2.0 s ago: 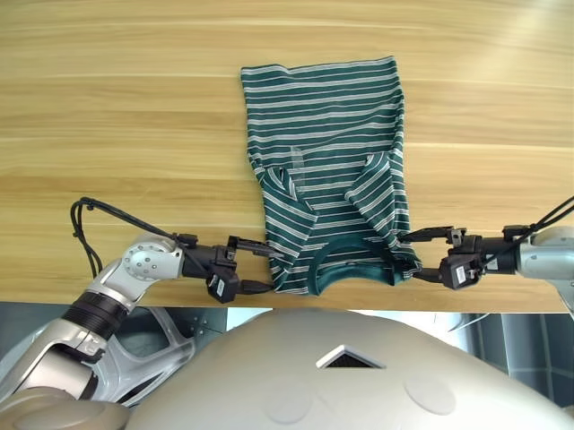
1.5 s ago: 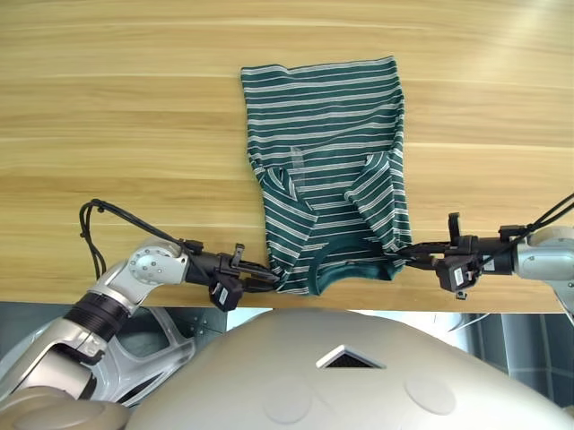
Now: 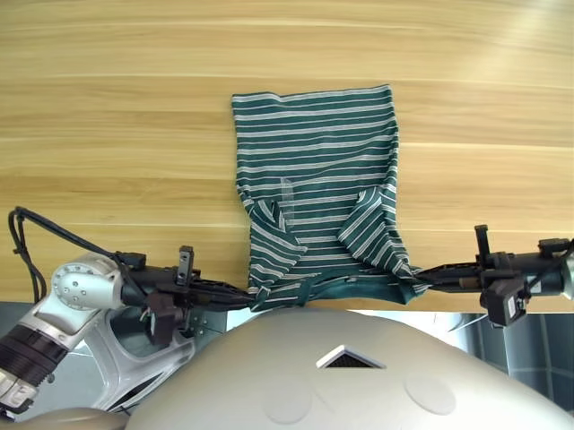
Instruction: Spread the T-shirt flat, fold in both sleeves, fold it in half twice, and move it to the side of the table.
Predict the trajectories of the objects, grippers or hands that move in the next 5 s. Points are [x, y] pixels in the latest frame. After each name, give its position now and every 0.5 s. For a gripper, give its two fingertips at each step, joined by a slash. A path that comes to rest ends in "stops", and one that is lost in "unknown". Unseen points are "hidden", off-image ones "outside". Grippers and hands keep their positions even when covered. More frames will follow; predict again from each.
green striped T-shirt: [319, 193] [318, 148] [318, 129] [311, 128] [313, 126] [315, 126] [316, 142] [314, 167] [314, 167] [309, 137] [300, 117]
left gripper: [257, 297]/[255, 301] [230, 132]/[230, 136] [231, 80]/[233, 85] [237, 85]/[240, 91] [230, 86]/[237, 95] outside outside [126, 0]/[150, 0] [143, 0]/[168, 0] [155, 0]/[177, 2] [164, 6]/[184, 11]
right gripper: [413, 274]/[419, 282] [420, 137]/[422, 145] [397, 72]/[396, 81] [368, 80]/[364, 90] [395, 56]/[380, 82] [409, 55]/[383, 97] [406, 103]/[381, 159] [368, 148]/[357, 215] [318, 120]/[320, 185] [313, 101]/[299, 150] [316, 77]/[279, 121]

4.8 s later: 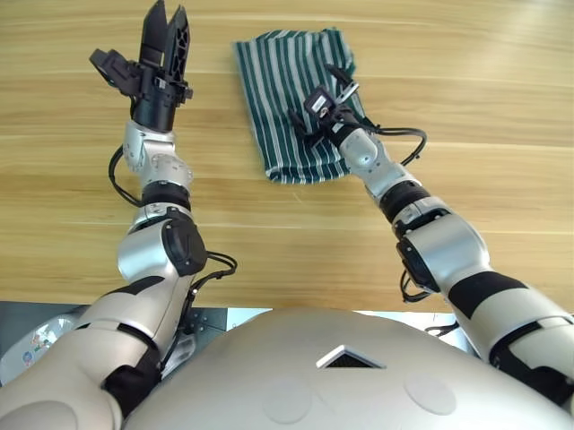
green striped T-shirt: [303, 107] [295, 133] [298, 161] [298, 161] [298, 161] [298, 161] [298, 161] [298, 161] [296, 162] [298, 162] [311, 189]
left gripper: [161, 0]/[181, 4] [169, 15]/[189, 21] [177, 16]/[197, 24] [222, 86]/[240, 113] [245, 202]/[244, 229] [262, 225]/[257, 246] [268, 219]/[262, 241] [274, 214]/[267, 237] [280, 228]/[274, 240] [279, 228]/[274, 235] [277, 245]/[273, 254]
right gripper: [325, 64]/[288, 109] [304, 96]/[265, 138] [309, 116]/[274, 168] [440, 44]/[396, 105] [420, 159]/[417, 214] [383, 174]/[388, 225] [371, 175]/[378, 220] [359, 175]/[369, 216] [352, 197]/[360, 214] [354, 204]/[360, 212] [371, 239]/[378, 248]

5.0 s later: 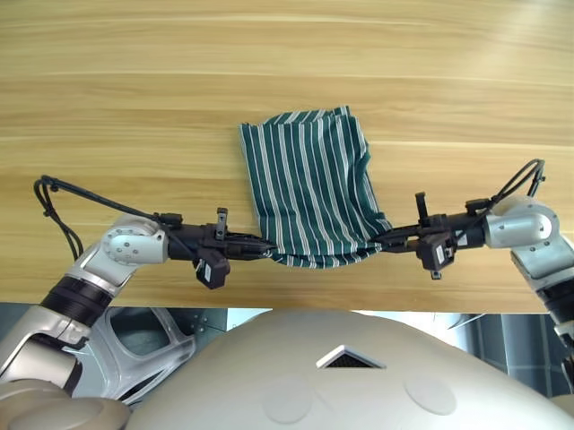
green striped T-shirt: [311, 189] [313, 217] [312, 213] [306, 201] [300, 183] [299, 171] [301, 168] [301, 168] [322, 167] [423, 163] [524, 159]
left gripper: [277, 245]/[273, 254] [264, 259]/[259, 266] [260, 226]/[257, 235] [253, 183]/[251, 193] [249, 148]/[250, 158] [240, 124]/[251, 141] [223, 105]/[250, 130] [173, 86]/[192, 95] [132, 73]/[146, 68] [130, 83]/[144, 75] [128, 93]/[142, 82]
right gripper: [371, 239]/[378, 248] [377, 247]/[383, 257] [367, 211]/[371, 222] [353, 185]/[356, 194] [349, 159]/[350, 173] [368, 129]/[358, 145] [397, 99]/[371, 114] [326, 130]/[315, 149] [294, 151]/[290, 175] [417, 135]/[396, 165] [541, 119]/[502, 156]

